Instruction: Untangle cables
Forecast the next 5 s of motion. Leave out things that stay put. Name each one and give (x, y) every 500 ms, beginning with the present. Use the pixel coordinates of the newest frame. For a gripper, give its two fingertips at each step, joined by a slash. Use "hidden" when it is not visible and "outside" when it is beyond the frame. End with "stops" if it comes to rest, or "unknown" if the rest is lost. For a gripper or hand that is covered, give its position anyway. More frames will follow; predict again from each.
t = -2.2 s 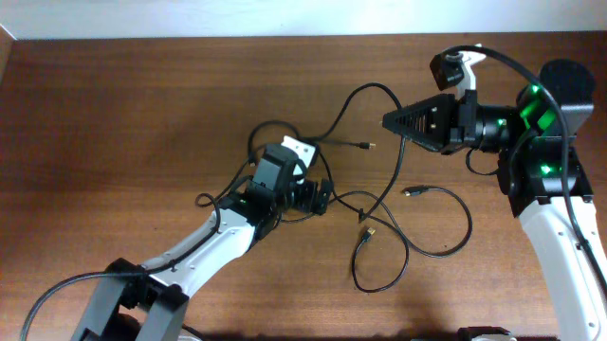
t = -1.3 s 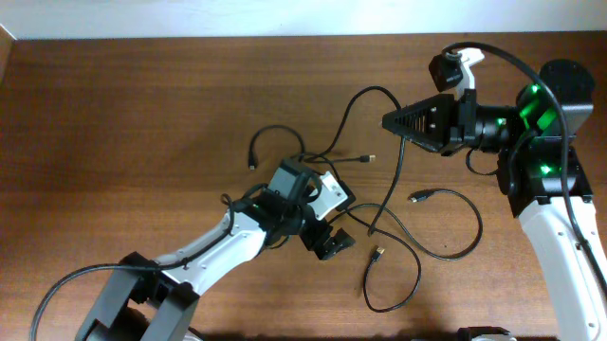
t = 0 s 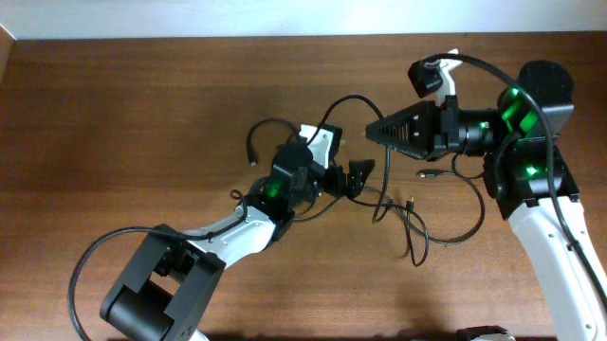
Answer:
black cable 1: (360, 153) (358, 156) (362, 160) (365, 163) (363, 161) (400, 147) (494, 121) (564, 125) (586, 153) hidden hidden
robot's left gripper: (339, 151)/(374, 164) (344, 182)/(374, 202) (343, 199)/(366, 229) (363, 188)/(382, 224) (372, 177)/(382, 191) (353, 189)/(381, 222) stops
robot's right gripper: (368, 132)/(368, 132) (368, 135)/(368, 135) (377, 129)/(377, 129) (378, 135)/(378, 135) (375, 137)/(375, 137) (412, 105)/(412, 105) (517, 78)/(517, 78) outside outside outside outside

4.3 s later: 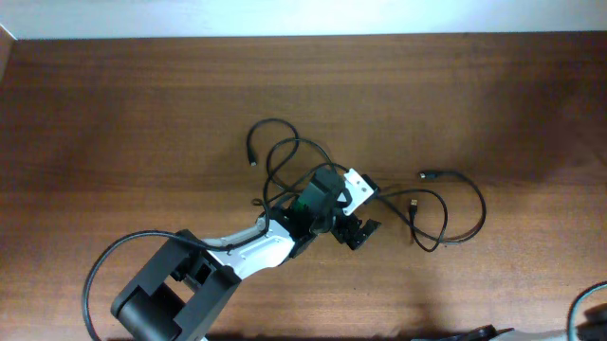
black cable 1: hidden hidden hidden (601, 225) (582, 238) (580, 246) stops
robot's left gripper: (353, 193)/(380, 226) (353, 192)/(380, 225) (353, 192)/(380, 225) (353, 192)/(380, 225) (353, 192)/(380, 225) (354, 193)/(381, 226) (347, 201)/(375, 235) (336, 211)/(365, 245) (280, 196)/(319, 227) (255, 194)/(298, 224) (252, 194)/(295, 223)
robot's right gripper: outside outside outside outside outside outside (543, 123)/(582, 156) (451, 156)/(497, 162) (420, 195)/(462, 196) (401, 221)/(442, 221) (390, 230)/(427, 230)

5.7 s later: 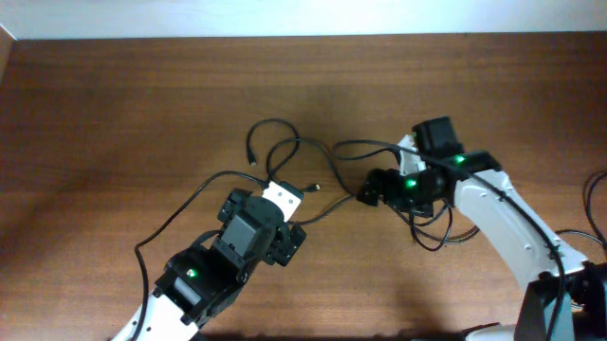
black cable 2: (364, 189) (364, 189) (364, 189) (364, 189) (364, 189) (364, 189) (362, 186) (358, 178) (365, 134) (396, 106) (462, 106)
black cable 3: (355, 186) (355, 186) (355, 186) (355, 186) (355, 186) (355, 185) (356, 184) (358, 184) (379, 189) stops
robot's right gripper: (358, 197)/(395, 206) (340, 187)/(371, 213) (337, 191)/(360, 212) (335, 192)/(356, 207) (340, 192)/(356, 202) (346, 195)/(354, 199) (349, 198)/(349, 199) (348, 168)/(348, 169) (366, 83)/(366, 83) (413, 24)/(413, 24) outside

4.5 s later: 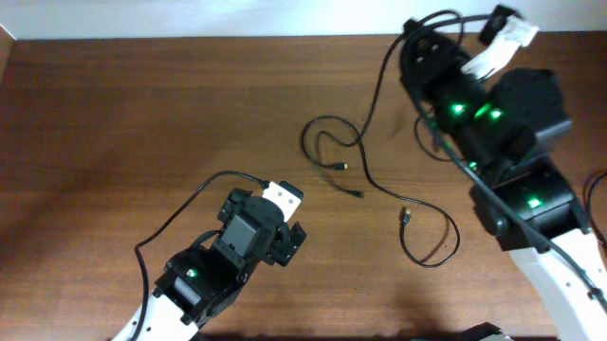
black cable 2: (396, 106) (462, 106) (527, 106) (534, 121) (526, 140) (519, 142) (507, 140) (512, 145) (516, 150) (520, 154) (520, 155)
robot's right gripper: (413, 24)/(413, 24) outside outside outside (577, 76)/(584, 84) (548, 66)/(580, 98) (506, 78)/(539, 103) (420, 101)/(458, 101) (389, 112)/(424, 106) (387, 115)/(415, 107) (402, 121)/(411, 118)

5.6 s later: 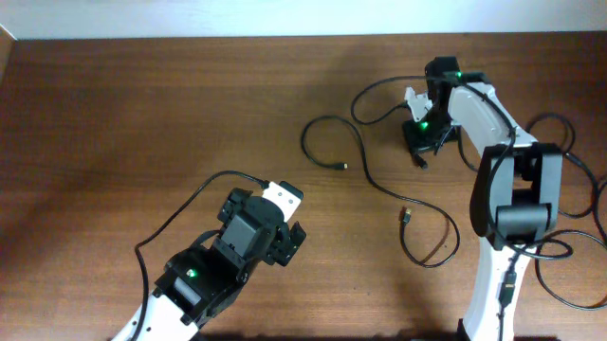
black cable 2: (520, 156) (534, 154) (548, 155) (550, 161) stops
black cable 3: (381, 189) (381, 189) (381, 189) (381, 189) (381, 189) (381, 189) (381, 189) (381, 189) (381, 189) (386, 183) (390, 176)
robot's right gripper: (414, 151)/(414, 151) (456, 100)/(456, 100) (540, 109)/(540, 109) (587, 118)/outside (557, 119)/(583, 137) (456, 105)/(482, 110) (398, 141)/(422, 139) (377, 191)/(396, 183) (373, 201)/(388, 191) (382, 195)/(387, 191) (385, 192)/(385, 192)

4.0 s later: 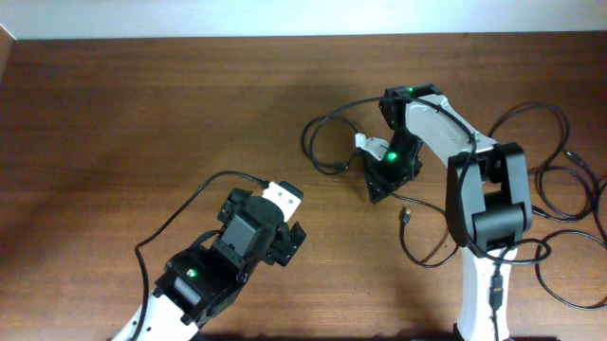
black cable 3: (381, 189) (386, 183) (390, 176) (400, 163) (432, 124) (464, 85) (472, 63) (446, 74) (436, 82) stops
robot's right gripper: (373, 201)/(388, 191) (382, 195)/(387, 191) (385, 192)/(385, 192) (402, 125)/(402, 125) (424, 27)/(425, 27) (515, 24)/(515, 24) (493, 24)/(493, 25) (463, 41)/(463, 41) (423, 76)/(455, 100) (443, 69)/(486, 81) (487, 60)/(548, 69)

